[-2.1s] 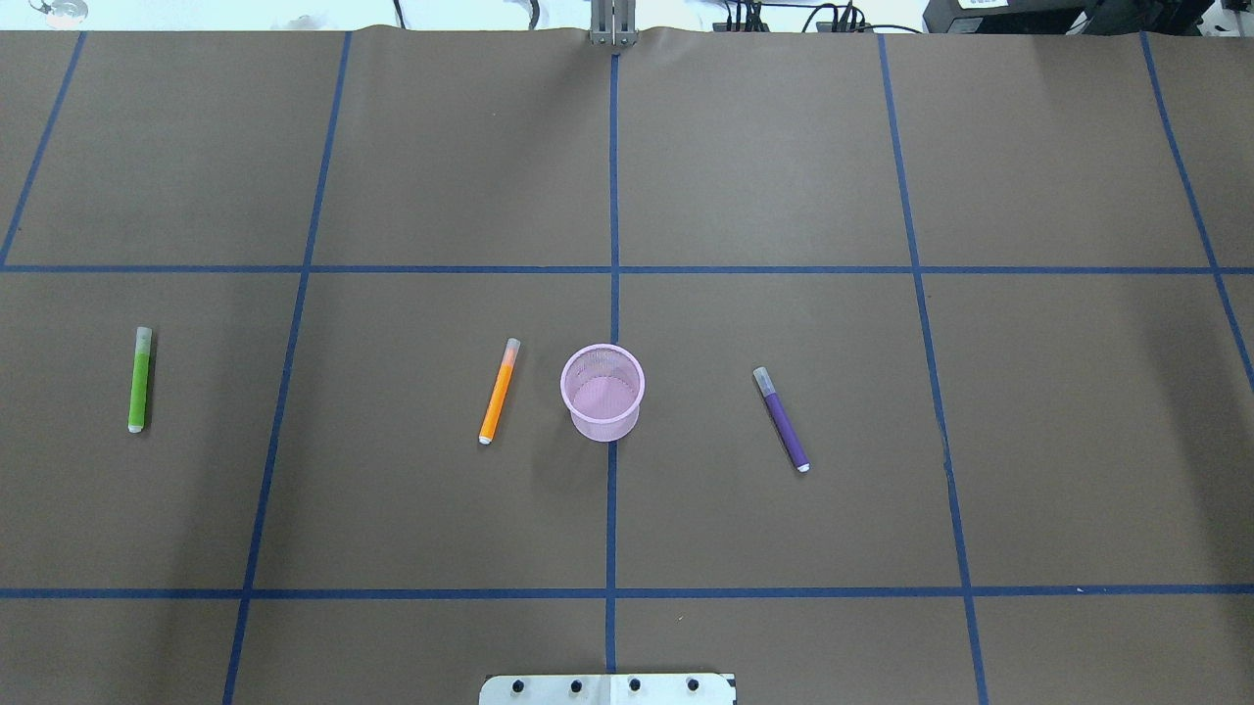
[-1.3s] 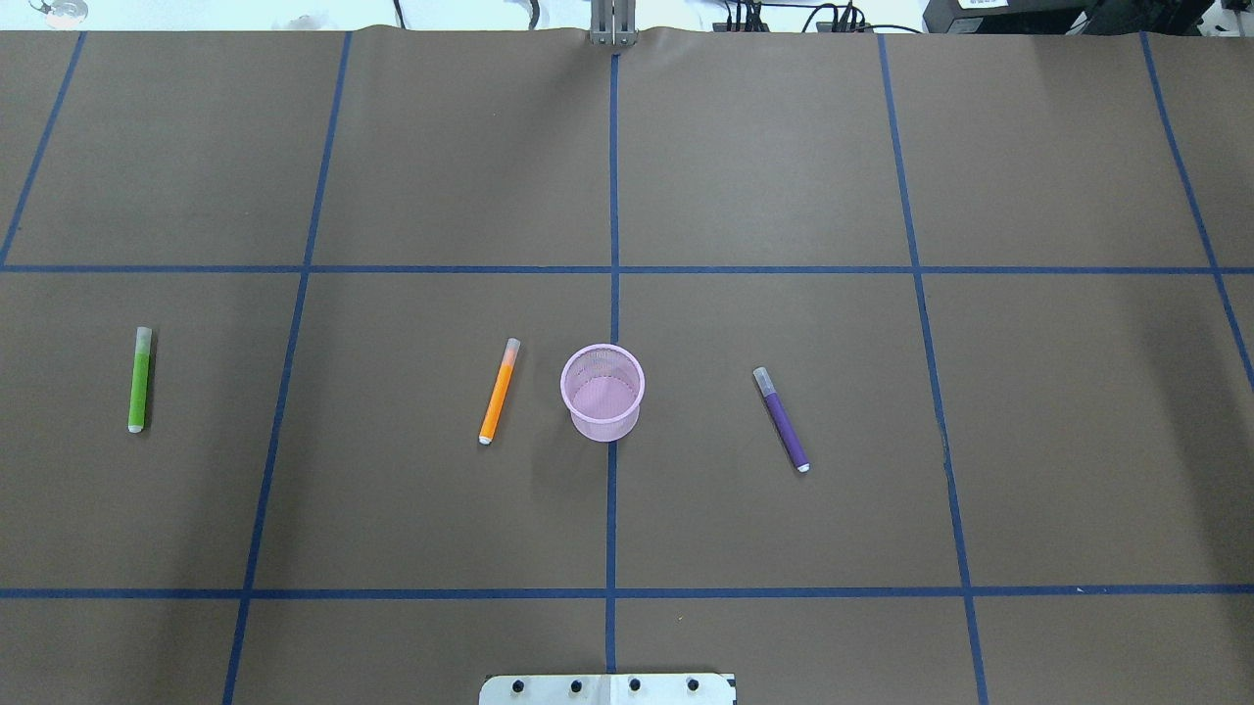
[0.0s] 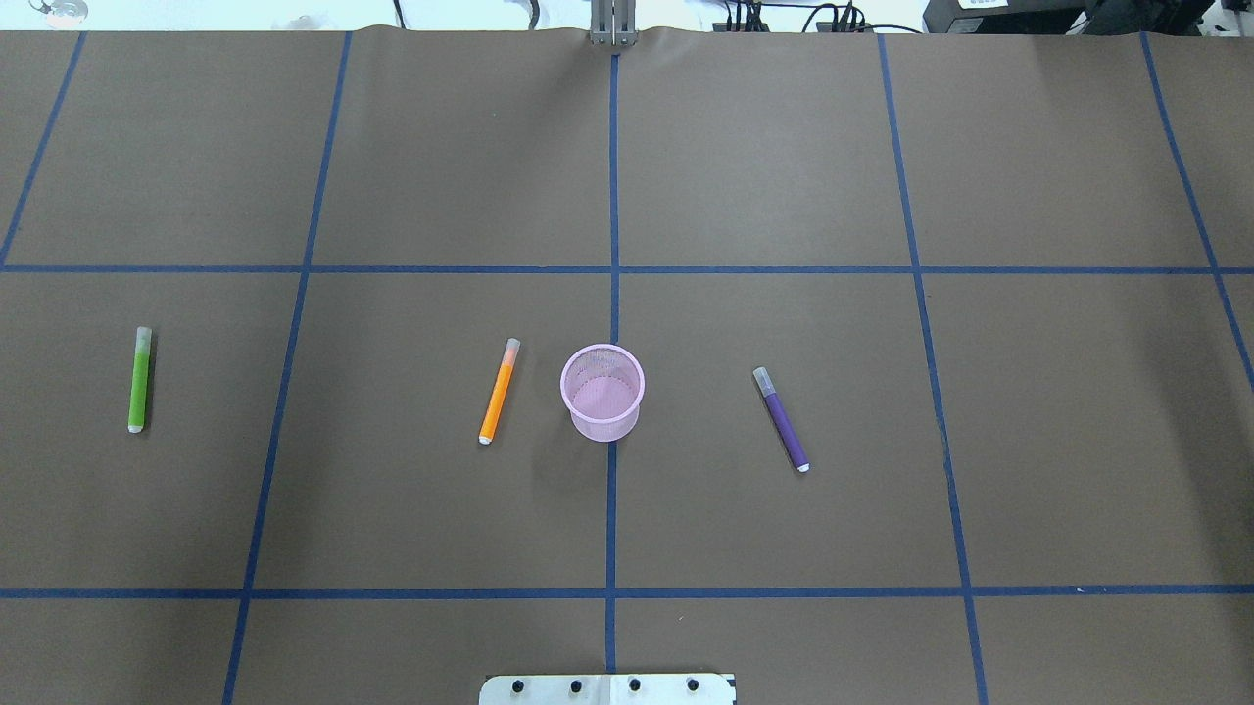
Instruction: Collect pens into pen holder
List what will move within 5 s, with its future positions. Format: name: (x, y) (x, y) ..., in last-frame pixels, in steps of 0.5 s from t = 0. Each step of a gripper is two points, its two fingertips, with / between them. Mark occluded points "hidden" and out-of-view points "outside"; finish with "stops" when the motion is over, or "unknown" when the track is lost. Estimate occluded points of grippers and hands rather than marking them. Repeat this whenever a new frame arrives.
yellow pen: hidden hidden hidden hidden hidden hidden hidden hidden (956, 238) (787, 256) (617, 274)
robot's right gripper: outside outside outside outside outside outside outside (1124, 243)/(1135, 238) (918, 188)/(928, 181) (716, 192)/(728, 187) (598, 253)/(611, 247)

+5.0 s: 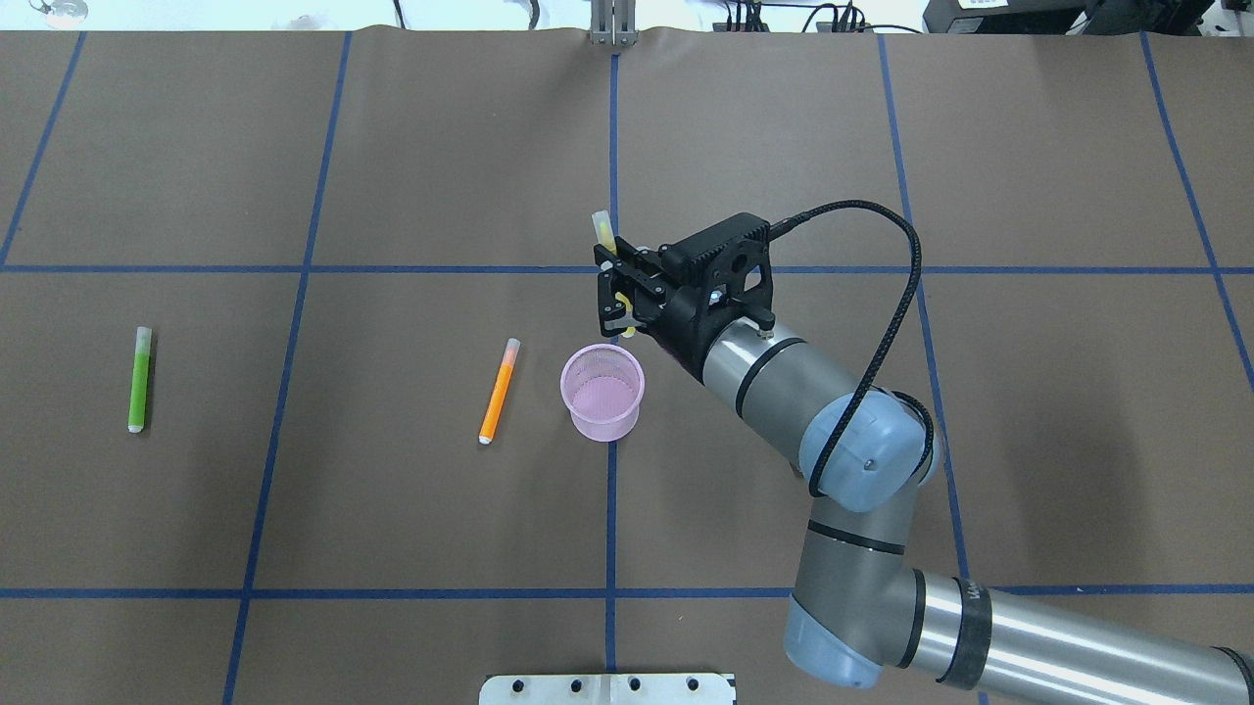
yellow pen: (615, 274) (598, 324) (588, 362) (600, 379) stops
green pen: (139, 380) (139, 380) (139, 380) (139, 380) (139, 380) (139, 380) (139, 380) (139, 380) (139, 380) (145, 381) (180, 350)
robot's left gripper: outside outside outside outside outside outside/(5, 303) (36, 333)/(108, 341) (82, 343)/(151, 350) (124, 360)/(181, 364) (151, 365)/(166, 367) (179, 342)/(192, 343)
robot's right gripper: (597, 253)/(611, 247) (581, 309)/(594, 303) (568, 336)/(595, 324) (544, 327)/(617, 294) (608, 265)/(683, 237) (779, 175)/(855, 163) (964, 147)/(1039, 136) (1069, 188)/(1143, 175) (1088, 192)/(1163, 177) stops

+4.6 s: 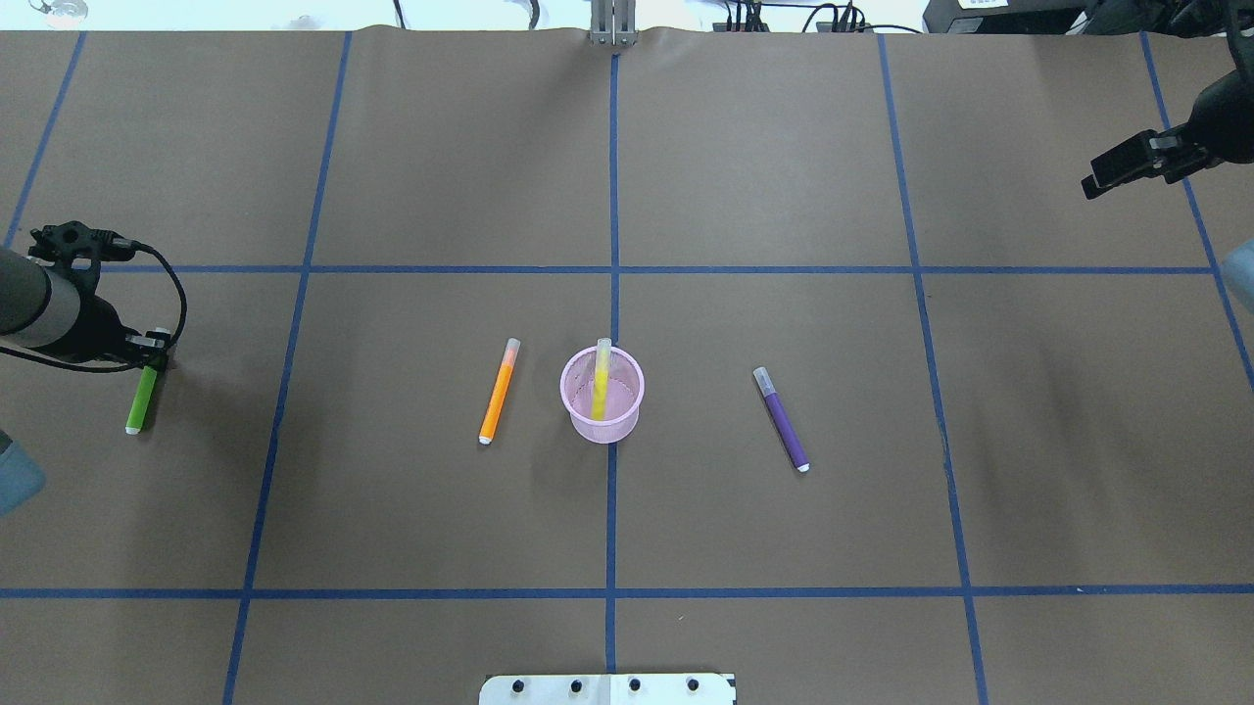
green pen: (147, 382) (187, 343) (336, 279) (491, 265) (584, 297) (590, 317) (599, 355) (605, 380) stops
robot's left gripper: (154, 365)/(167, 366) (191, 329)/(204, 331) (332, 225)/(343, 228) (519, 241)/(530, 247) (599, 271)/(610, 279) (594, 290)/(603, 298) (601, 312)/(616, 325) (578, 301)/(628, 344) (522, 311)/(577, 353) (451, 296)/(515, 336) (376, 281)/(444, 308)
robot's right gripper: (1088, 191)/(1163, 176) (1089, 192)/(1164, 177) (1078, 176)/(1152, 159) (1051, 146)/(1122, 120) (1054, 149)/(1123, 119) (1054, 149)/(1123, 119) (1054, 149)/(1123, 120) (1037, 158)/(1104, 129) (964, 184)/(1032, 162) (886, 243)/(953, 220) (834, 305)/(897, 275)

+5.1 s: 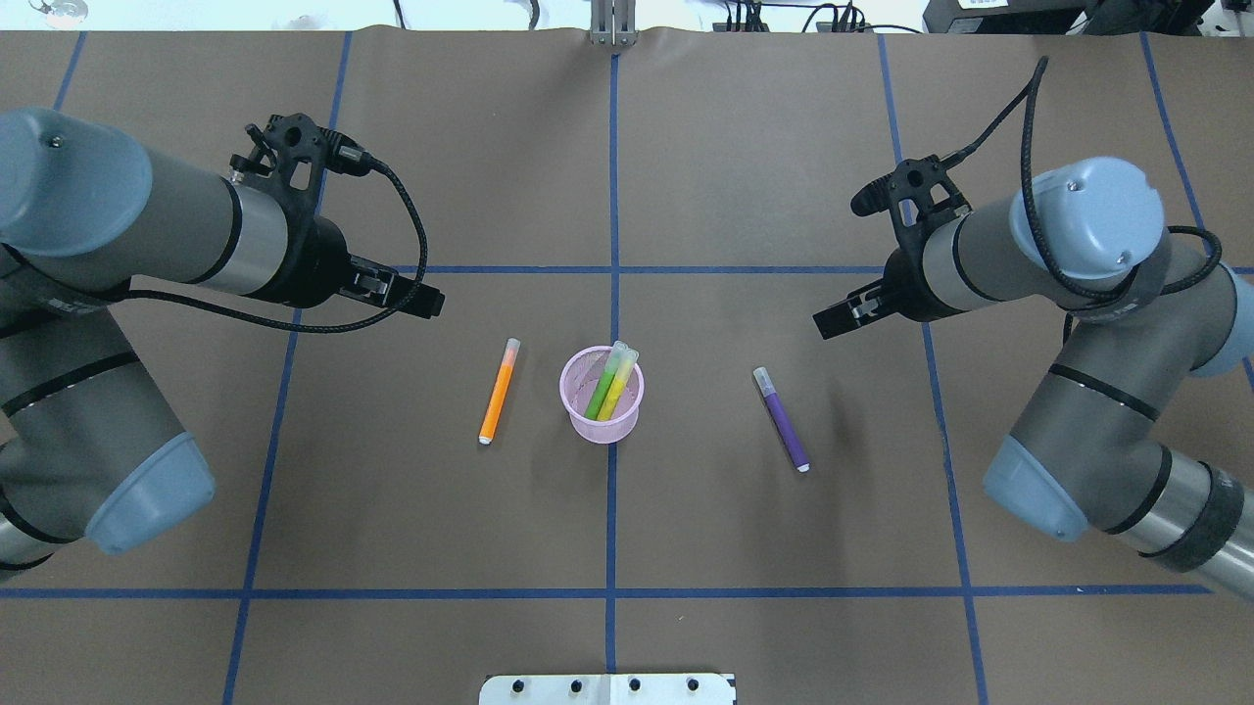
purple pen: (782, 419) (782, 419) (782, 419) (782, 419) (779, 420) (776, 423) (772, 411) (707, 344) (643, 325) (608, 350) (603, 360)
robot's right gripper: (819, 323)/(883, 292) (767, 375)/(827, 348) (758, 402)/(802, 382) (759, 413)/(791, 398) (765, 414)/(780, 408) (764, 418)/(777, 413) (754, 377)/(767, 373) (703, 307)/(716, 301) (617, 321)/(632, 316) (596, 336)/(611, 331) (586, 330)/(601, 326)

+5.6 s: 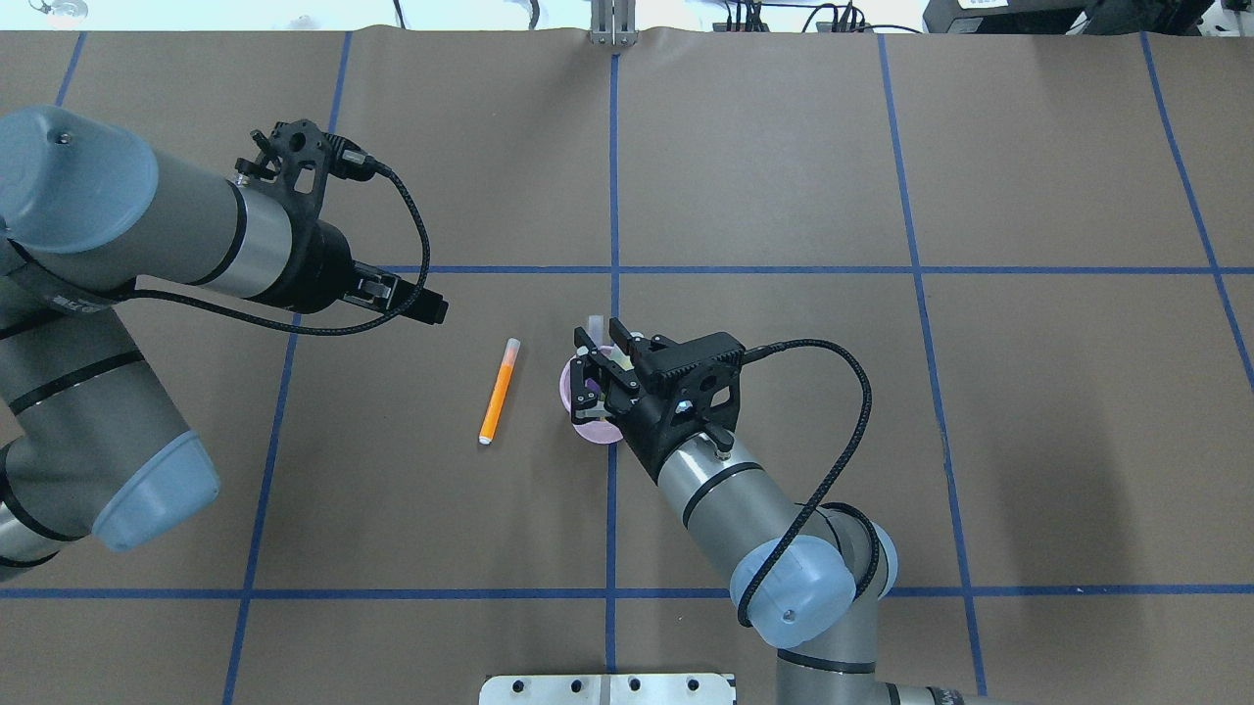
purple pen: (598, 370) (602, 384) (605, 398) stops
robot's left gripper: (373, 288)/(441, 312) (374, 291)/(442, 314) (389, 318)/(457, 341) (414, 347)/(482, 367) (442, 351)/(509, 367) (472, 362)/(525, 375) (482, 368)/(516, 376) (485, 369)/(514, 377) (491, 374)/(519, 382) (493, 377)/(517, 383) (504, 368)/(516, 372)
robot's right gripper: (579, 329)/(605, 322) (538, 324)/(618, 305) (566, 271)/(643, 259) (706, 202)/(784, 201) (861, 169)/(936, 162) (907, 168)/(981, 158) (920, 170)/(994, 158) stops

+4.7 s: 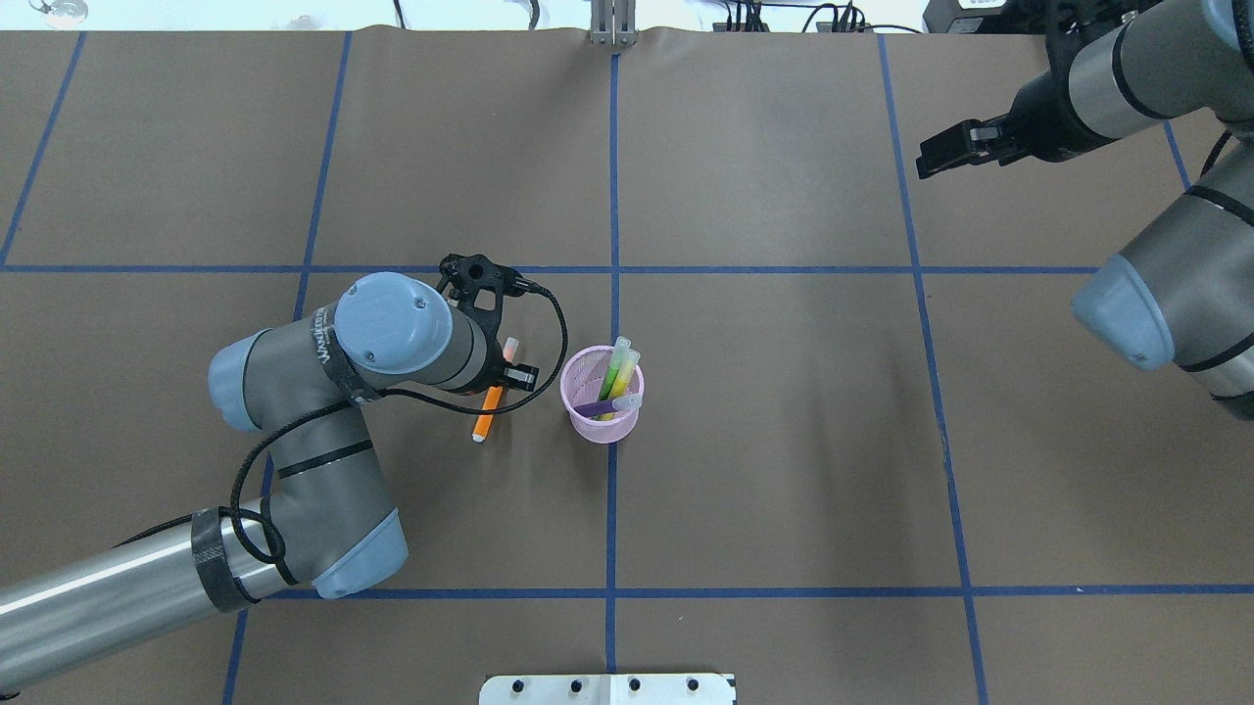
orange pen: (496, 390) (531, 354) (581, 306) (624, 293) (638, 308) (621, 333) (598, 376) stops
robot's left gripper: (494, 376)/(514, 381) (519, 340)/(532, 344) (593, 286)/(604, 292) (632, 256)/(643, 263) (649, 284)/(658, 294) (637, 297)/(646, 308) (620, 307)/(640, 335) (603, 295)/(645, 357) (541, 245)/(586, 301) (414, 189)/(468, 235) (208, 164)/(256, 209)
robot's right gripper: (921, 170)/(995, 157) (921, 169)/(995, 157) (921, 169)/(994, 156) (920, 168)/(994, 156) (919, 167)/(993, 155) (918, 167)/(992, 155) (918, 167)/(992, 155) (931, 159)/(1005, 147) (1010, 158)/(1083, 141) (1172, 185)/(1248, 160) outside

